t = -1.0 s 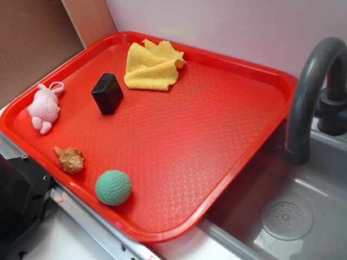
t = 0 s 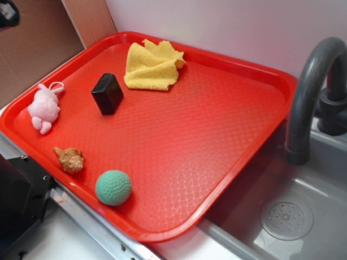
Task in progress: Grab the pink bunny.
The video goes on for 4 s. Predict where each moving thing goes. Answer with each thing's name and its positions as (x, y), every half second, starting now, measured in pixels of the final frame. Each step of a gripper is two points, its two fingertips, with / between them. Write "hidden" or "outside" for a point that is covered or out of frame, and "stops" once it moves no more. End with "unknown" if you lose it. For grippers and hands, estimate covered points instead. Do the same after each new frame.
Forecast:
pink plush bunny: (44, 108) (44, 108) (44, 108) (44, 108) (43, 108) (44, 107) (31, 94) (31, 53) (36, 12)
robot's right gripper: outside/(2, 21) outside/(18, 46) outside/(29, 69) (17, 107)/(54, 91) (27, 119)/(63, 106) (39, 116)/(63, 108) (24, 105)/(48, 97) (37, 61)/(62, 52) (37, 19)/(65, 7)

